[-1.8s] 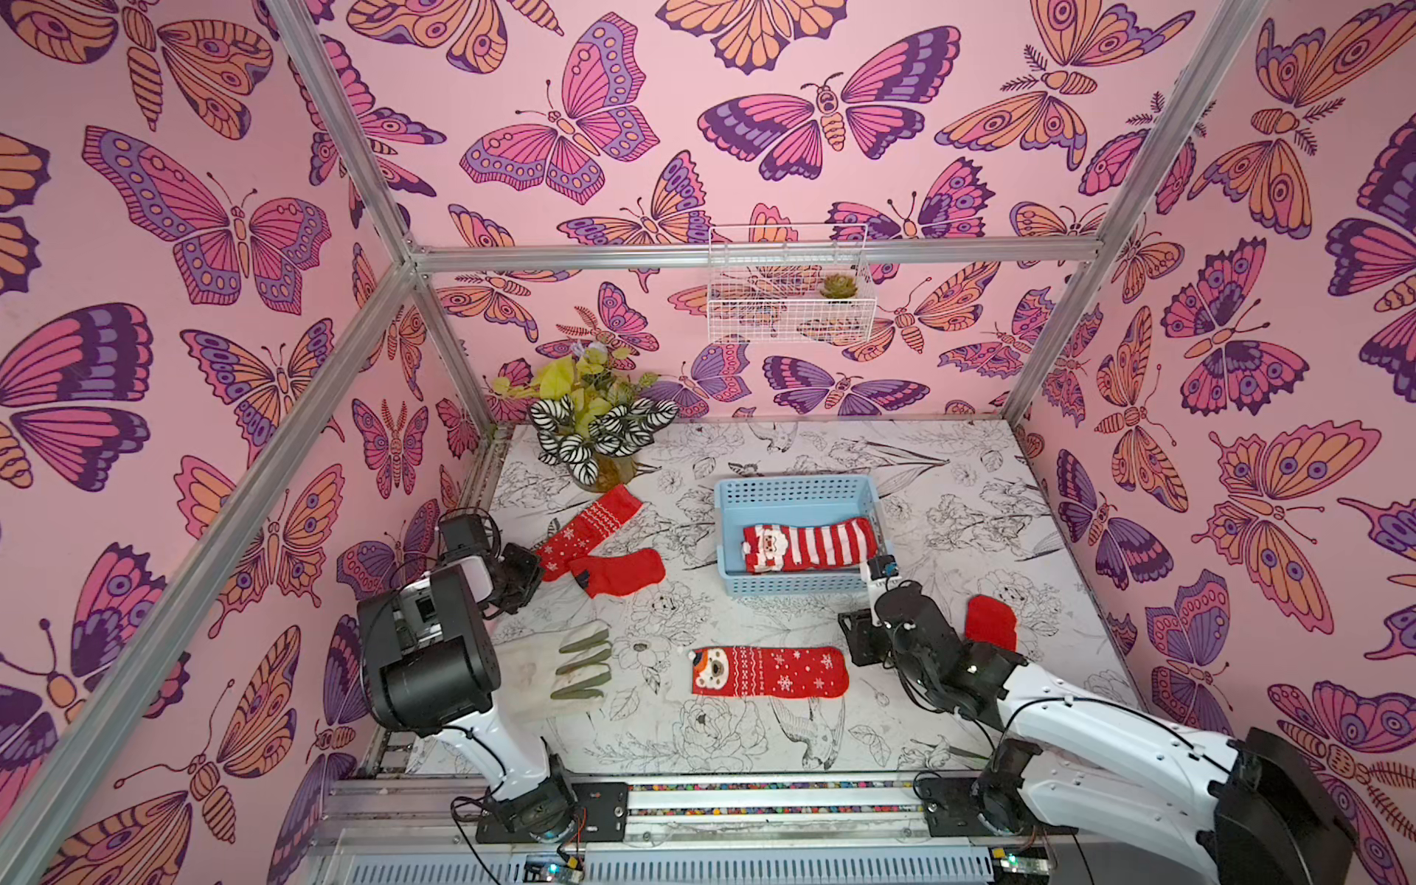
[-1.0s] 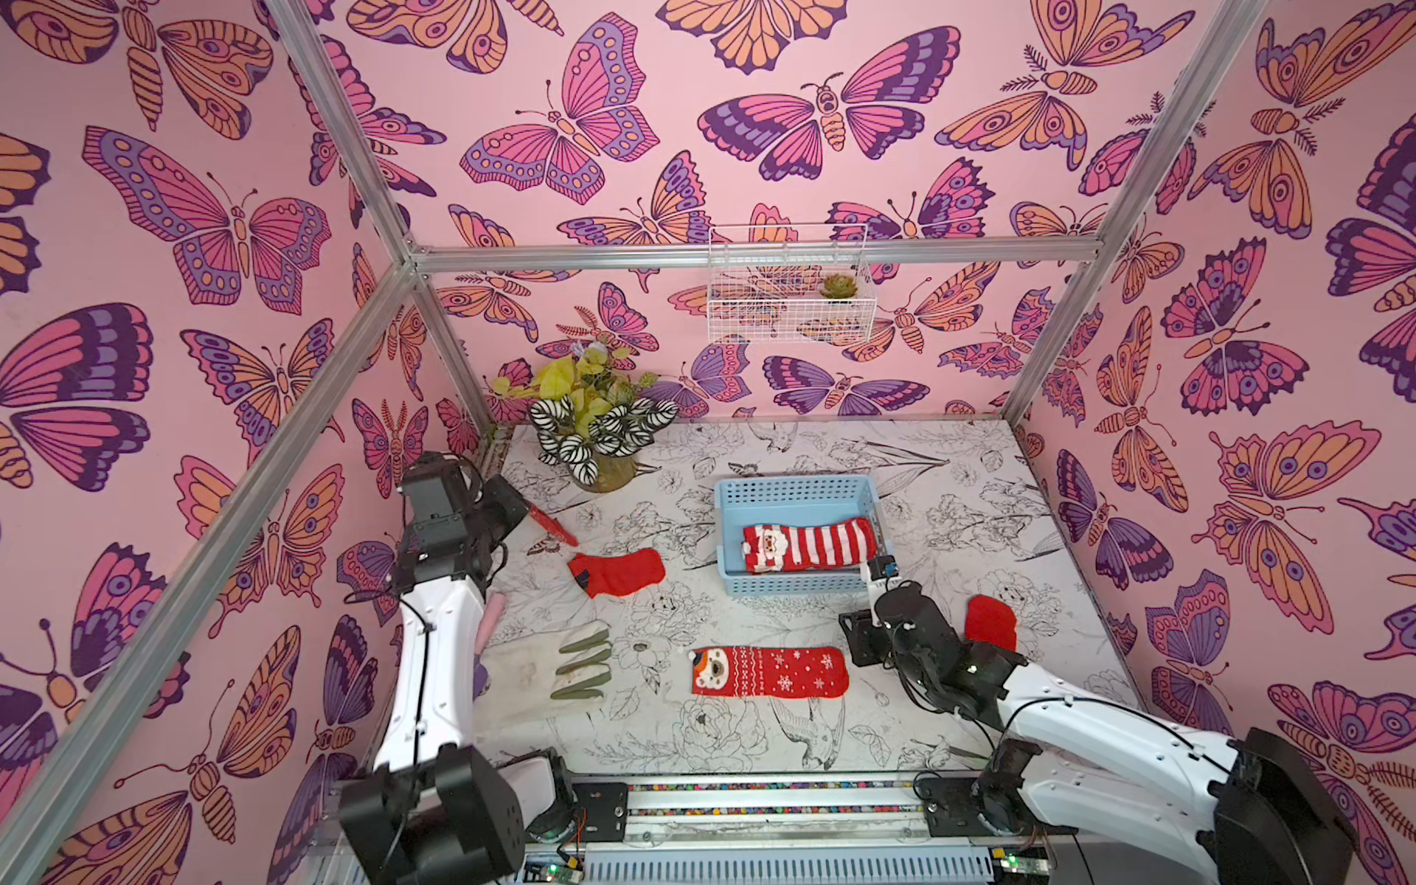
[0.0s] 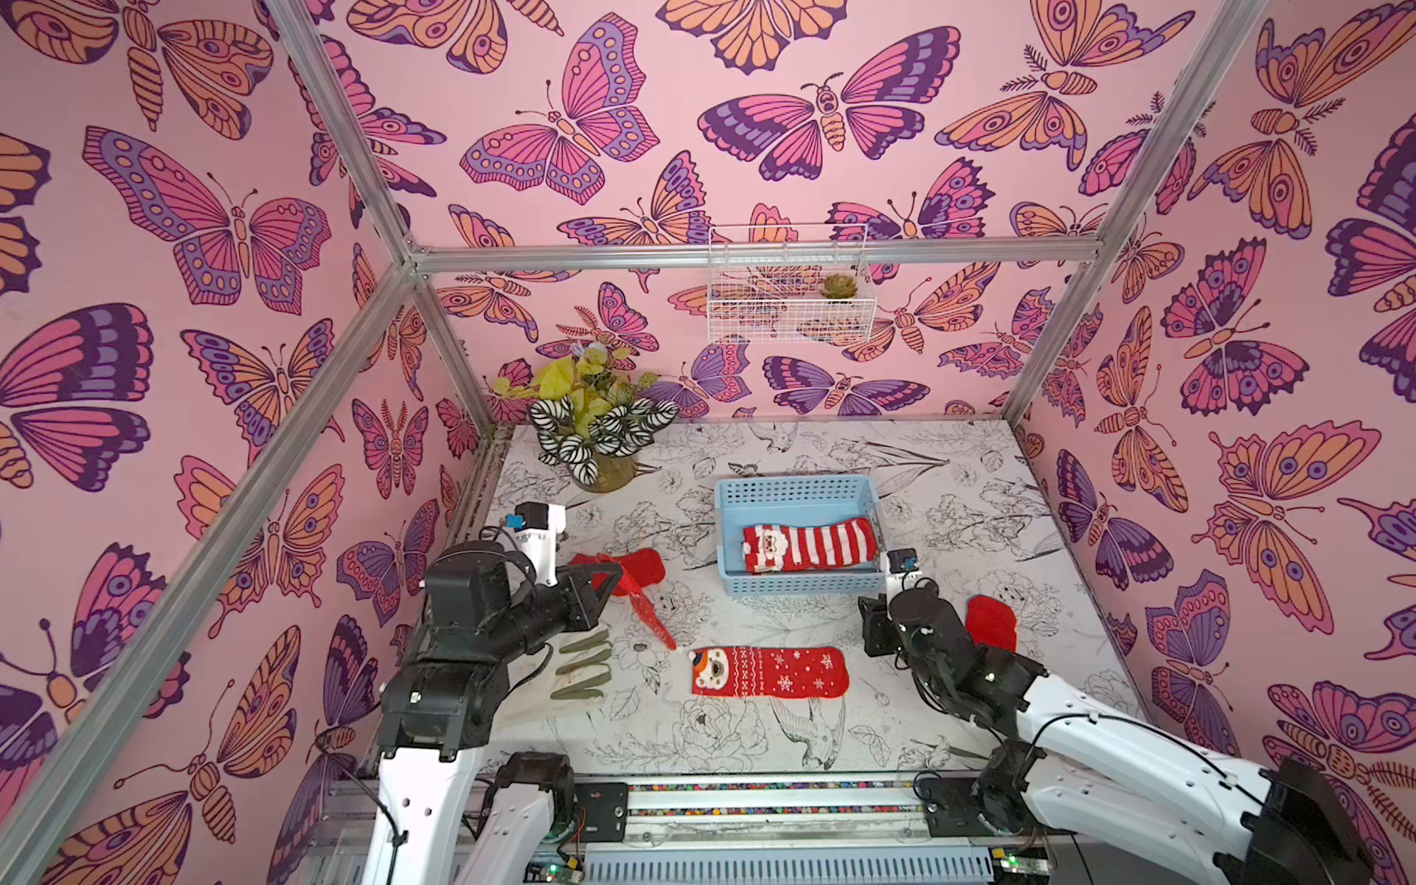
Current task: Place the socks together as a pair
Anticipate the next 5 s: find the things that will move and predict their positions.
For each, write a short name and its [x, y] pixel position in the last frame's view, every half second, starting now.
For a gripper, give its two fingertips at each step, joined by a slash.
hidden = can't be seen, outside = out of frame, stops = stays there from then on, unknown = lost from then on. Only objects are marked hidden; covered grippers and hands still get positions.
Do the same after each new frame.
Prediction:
red snowflake sock: [639, 604] [686, 662] [717, 686] [717, 686] [717, 686] [724, 687] [733, 689] [737, 690] [737, 690] [742, 671] [766, 646]
robot's left gripper: [621, 568]/[622, 568] [700, 638]/[701, 638] [712, 617]/[753, 625] [633, 645]/[672, 628] [619, 659]/[657, 637] [631, 661]/[665, 644] [650, 668]/[674, 658] [651, 672]/[673, 664] [657, 669]/[670, 665] [671, 646]/[672, 646] [685, 649]/[686, 648]
robot's right gripper: [859, 599]/[877, 597] [864, 596]/[882, 594] [862, 610]/[881, 609] [759, 665]/[793, 655] [716, 685]/[766, 671] [809, 685]/[848, 682] [809, 700]/[830, 702] [791, 711]/[809, 714] [796, 711]/[800, 712] [785, 682]/[787, 682] [842, 632]/[844, 632]

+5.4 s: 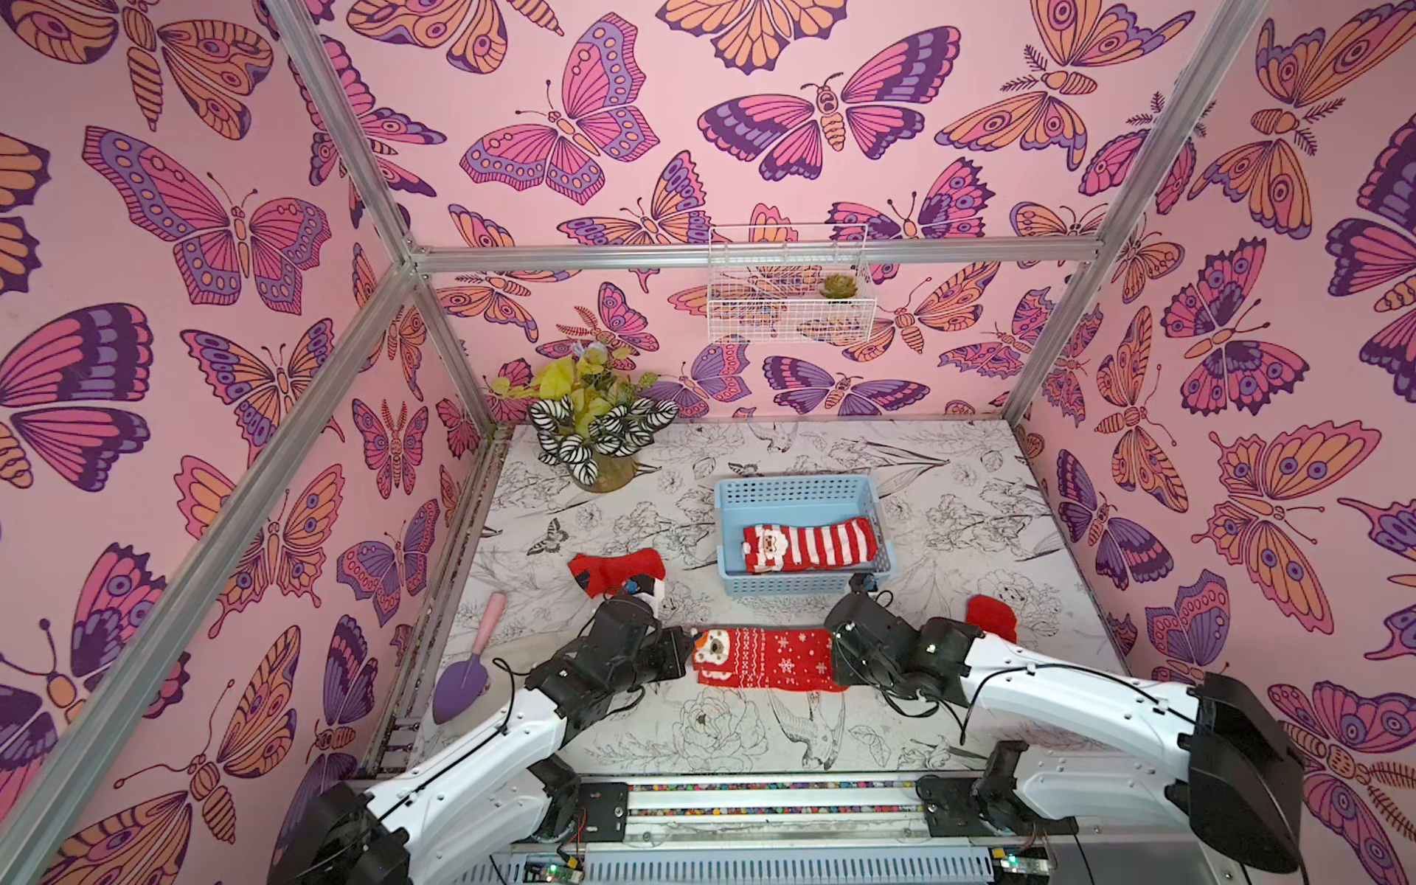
red snowflake sock: [768, 655] [770, 659] [772, 661] [775, 662] [777, 662] [777, 662] [777, 662] [777, 662] [777, 662] [780, 651] [795, 593]
red snowflake sock: [774, 666] [774, 666] [774, 666] [775, 666] [777, 666] [777, 666] [777, 666] [777, 666] [777, 666] [780, 655] [795, 597]
robot's left gripper: [691, 643]/[692, 642] [694, 652]/[695, 652] [700, 654]/[701, 654] [692, 649]/[715, 646] [716, 649]/[717, 649] [714, 666]/[715, 666] [707, 643]/[721, 641] [689, 668]/[715, 664] [700, 667]/[715, 664] [713, 650]/[714, 650] [721, 603]/[723, 603]
robot's right gripper: [841, 654]/[843, 654] [844, 660]/[845, 660] [845, 661]/[846, 661] [838, 661]/[858, 663] [839, 649]/[846, 650] [846, 662]/[851, 663] [841, 643]/[859, 647] [844, 658]/[867, 664] [834, 657]/[847, 661] [842, 650]/[843, 650] [864, 576]/[865, 576]

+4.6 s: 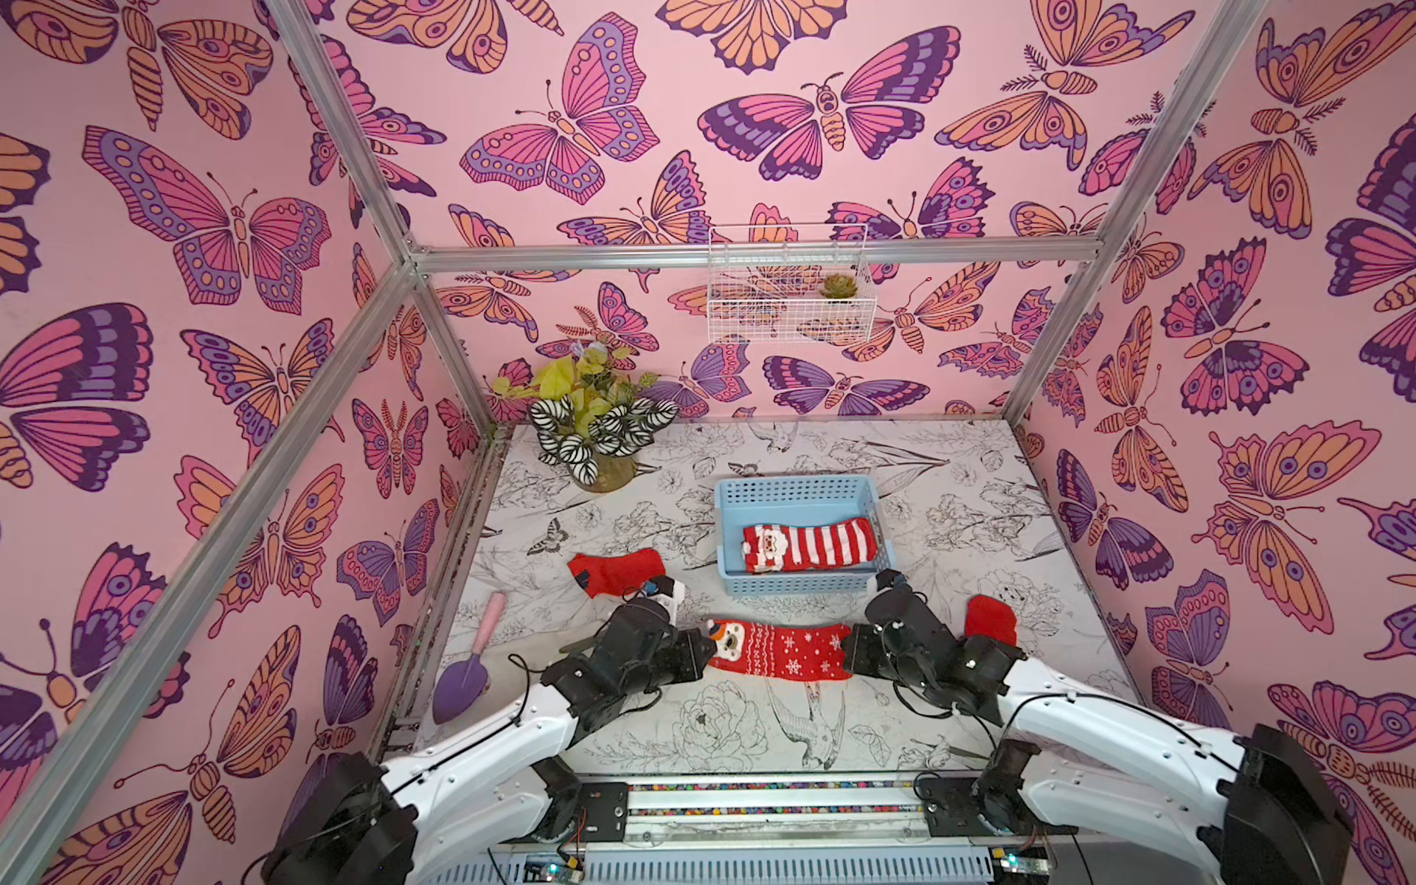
red snowflake sock: [781, 648] [799, 579] [803, 538] stops
red snowflake sock: [781, 653] [799, 584] [803, 542] stops
red sock with cartoon figure: [982, 635] [982, 635] [982, 635] [982, 635] [982, 635] [982, 635] [982, 635] [981, 635] [972, 631] [951, 623] [912, 625]
robot's left gripper: [713, 646]/[715, 646] [729, 584]/[731, 584] [746, 540]/[747, 540] [749, 534]/[750, 534] [739, 533]/[763, 537] [730, 510]/[757, 513] [690, 605]/[716, 603] [683, 645]/[706, 641] [683, 643]/[706, 639] [683, 641]/[705, 638] [703, 642]/[730, 648]
robot's right gripper: [842, 642]/[843, 643] [876, 553]/[877, 553] [869, 517]/[871, 518] [866, 515]/[867, 515] [857, 515]/[871, 516] [890, 516]/[915, 522] [924, 618]/[957, 637] [954, 633]/[984, 662] [963, 644]/[963, 644] [975, 608]/[975, 609] [940, 612]/[940, 613]

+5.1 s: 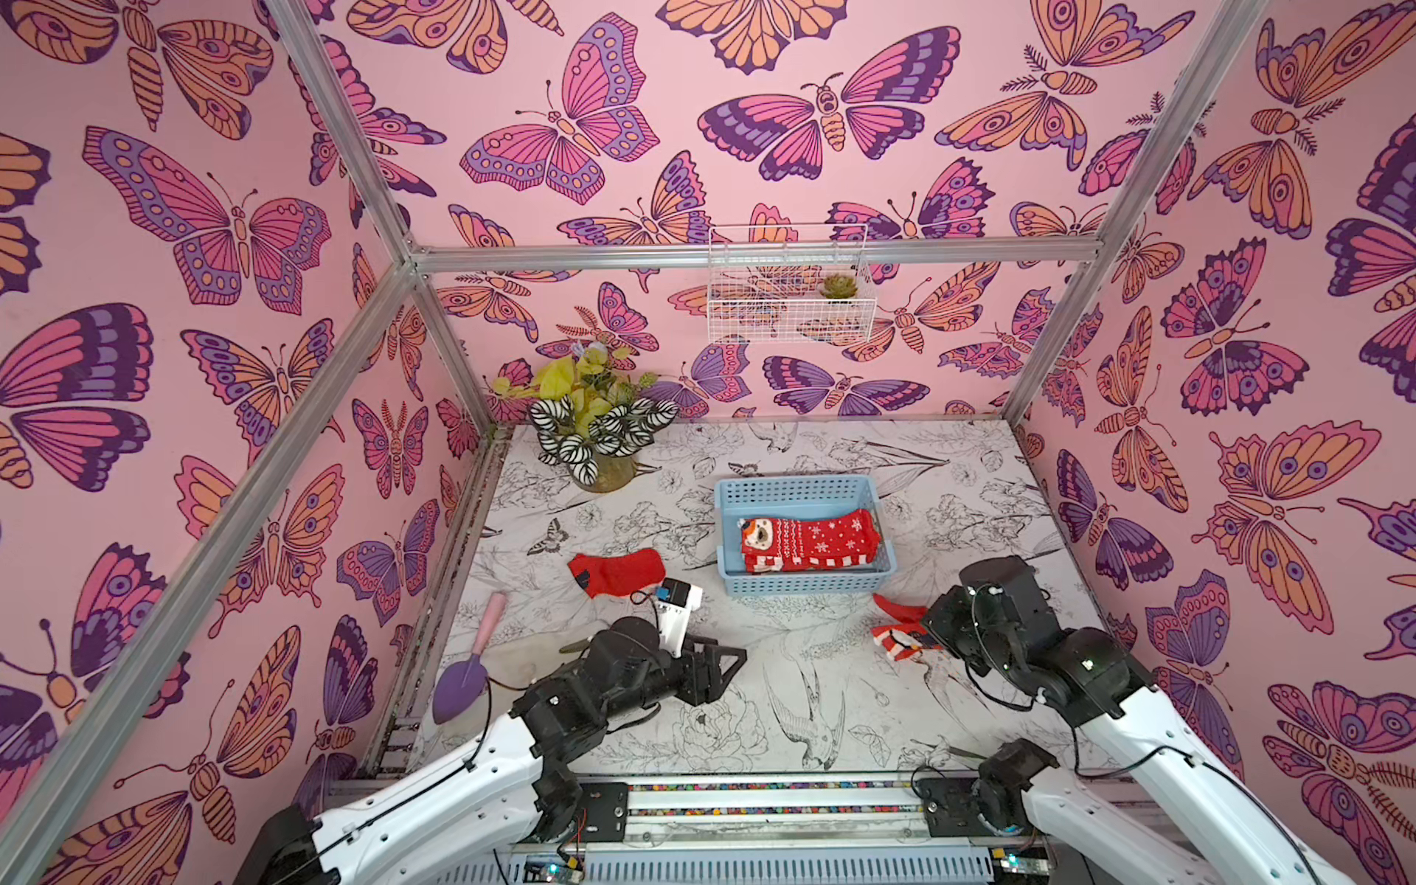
red sock with cartoon figure: [903, 626] [843, 624] [825, 615] [831, 613] [848, 619] [897, 639] [858, 648] [820, 656] [796, 662] [801, 663] [812, 667]
robot's left gripper: [717, 644]/[745, 654] [782, 661]/[811, 679] [799, 654]/[825, 668] [810, 631]/[832, 644] [831, 633]/[832, 634] [865, 660]/[867, 661] [779, 677]/[780, 677] [698, 671]/[731, 671] [690, 655]/[724, 652] [698, 673]/[729, 667] [710, 693]/[738, 690]
robot's right gripper: [924, 611]/[925, 611] [863, 604]/[863, 605] [846, 593]/[846, 594] [848, 593]/[848, 594] [866, 595]/[866, 596] [935, 600]/[935, 600] [877, 611]/[898, 623] [871, 627]/[891, 636] [861, 636]/[880, 644] [870, 647]/[874, 648] [894, 672]/[898, 674]

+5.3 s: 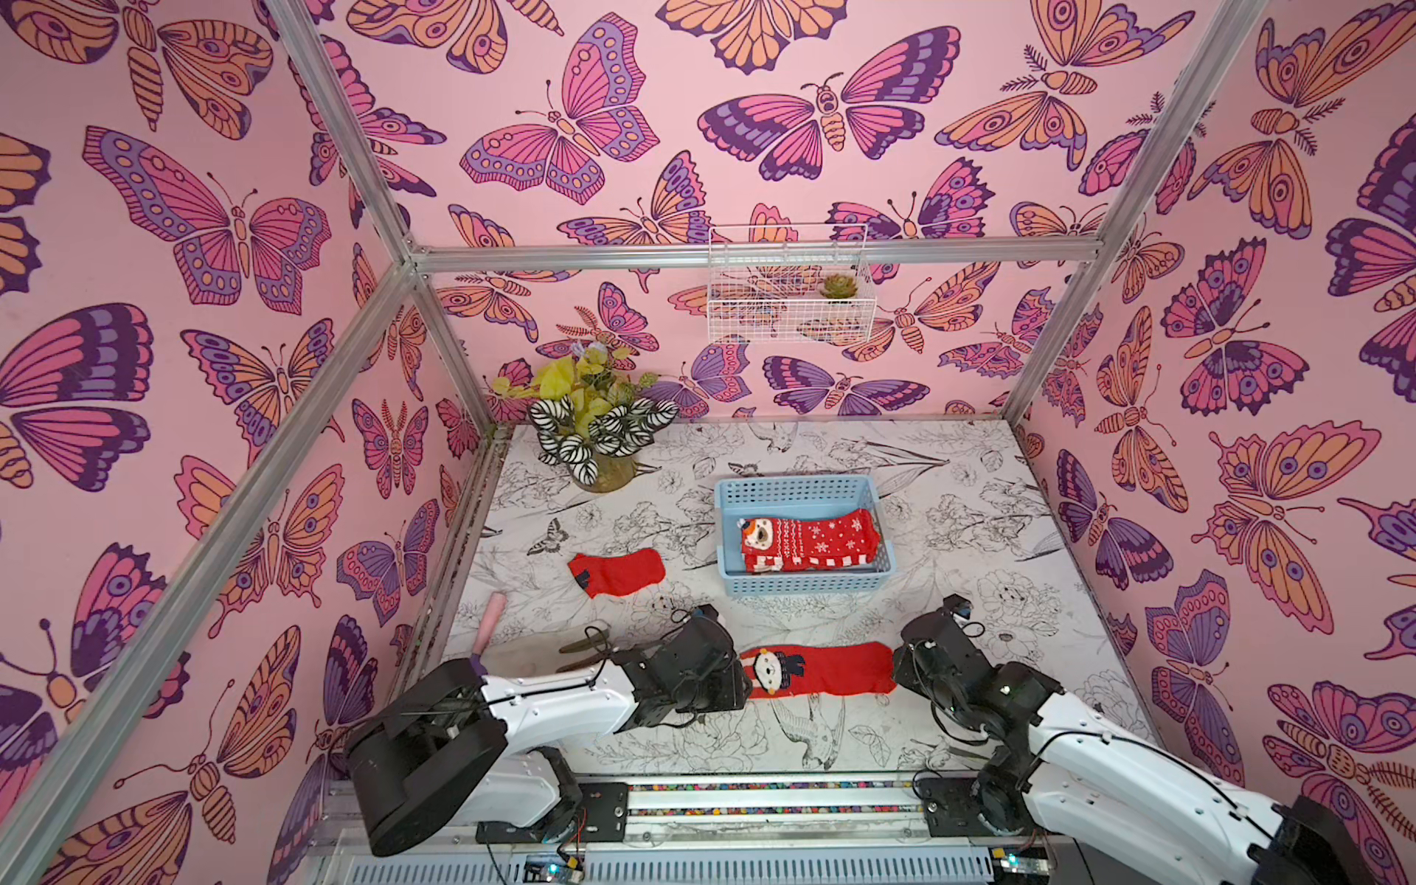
red sock with cartoon figure: [816, 670] [803, 669] [785, 666] stops
red sock with cartoon figure: [617, 573] [617, 573] [617, 573] [617, 573] [619, 573] [623, 571] [646, 566] [666, 553] [674, 608] [743, 679] [743, 675]
robot's left gripper: [728, 690]/[752, 687] [743, 678]/[745, 678] [672, 653]/[714, 652] [640, 596]/[678, 596] [640, 563]/[666, 563] [659, 559]/[663, 559] [674, 538]/[675, 538] [658, 530]/[659, 530] [663, 576]/[664, 576] [778, 608]/[818, 619] [669, 626]/[708, 623]
robot's right gripper: [893, 653]/[909, 662] [880, 645]/[895, 650] [852, 606]/[864, 606] [861, 607]/[874, 607] [859, 607]/[872, 606] [856, 608]/[865, 607] [857, 606]/[865, 606] [860, 602]/[869, 601] [872, 599]/[881, 599] [895, 609]/[910, 611] [835, 657]/[852, 658]

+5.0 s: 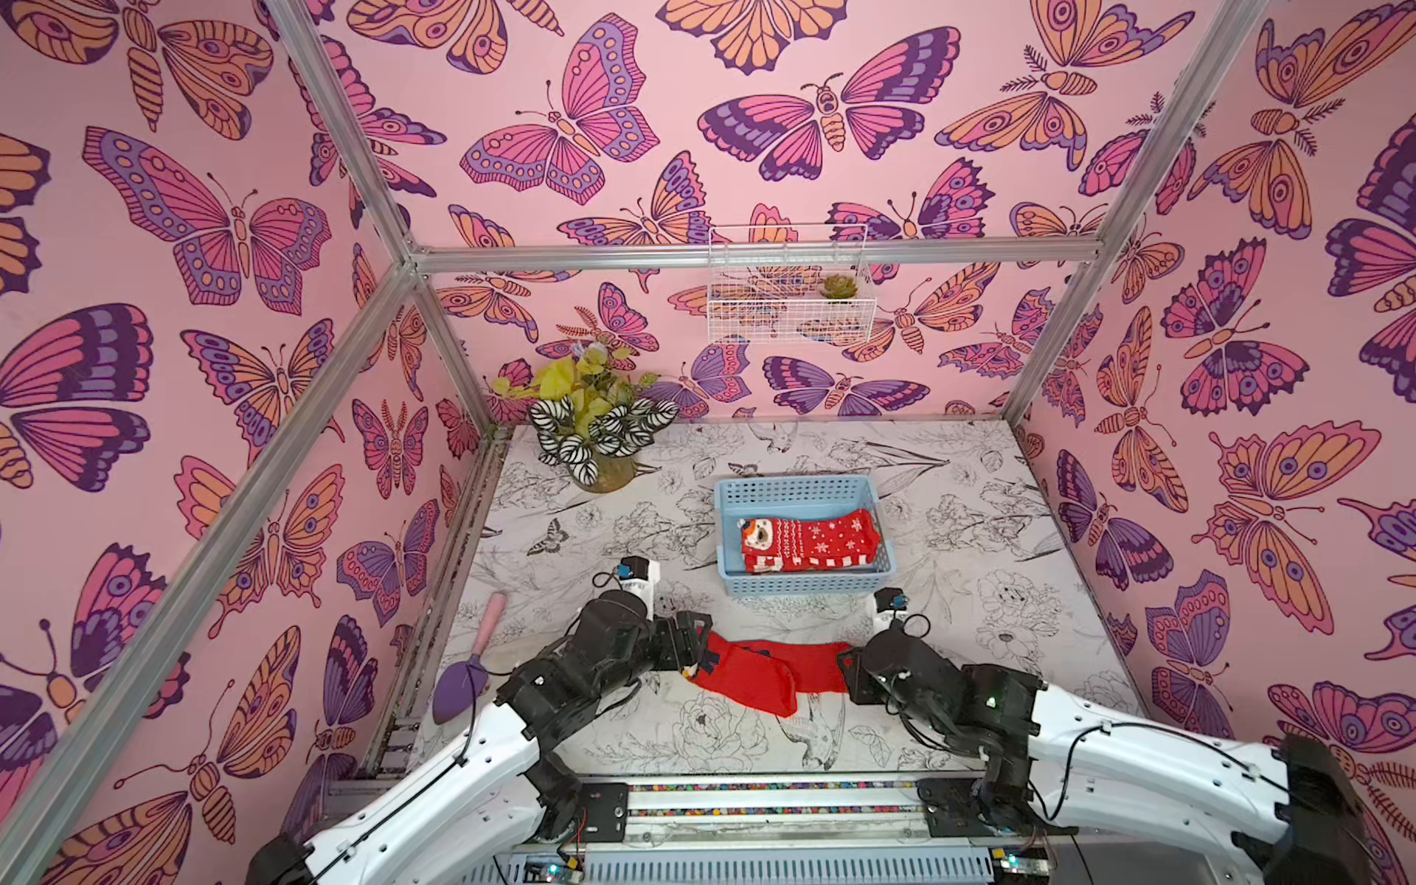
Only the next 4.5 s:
red sock with cartoon figure: [743, 675] [743, 673] [742, 672] [741, 670] [737, 666] [732, 661] [731, 659] [736, 657] [765, 654] [780, 658]
robot's left gripper: [672, 622]/[711, 620] [657, 643]/[685, 633] [668, 647]/[689, 641] [675, 641]/[683, 639] [675, 625]/[676, 625] [667, 632]/[668, 632] [666, 636]/[668, 636] [667, 628]/[668, 628] [688, 627]/[690, 627] [706, 640]/[707, 640]
robot's right gripper: [837, 655]/[854, 656] [778, 689]/[806, 686] [781, 682]/[795, 682] [789, 677]/[790, 677] [798, 665]/[798, 665] [780, 673]/[801, 673] [780, 683]/[780, 683] [785, 668]/[786, 668] [823, 654]/[824, 654] [859, 660]/[860, 660]

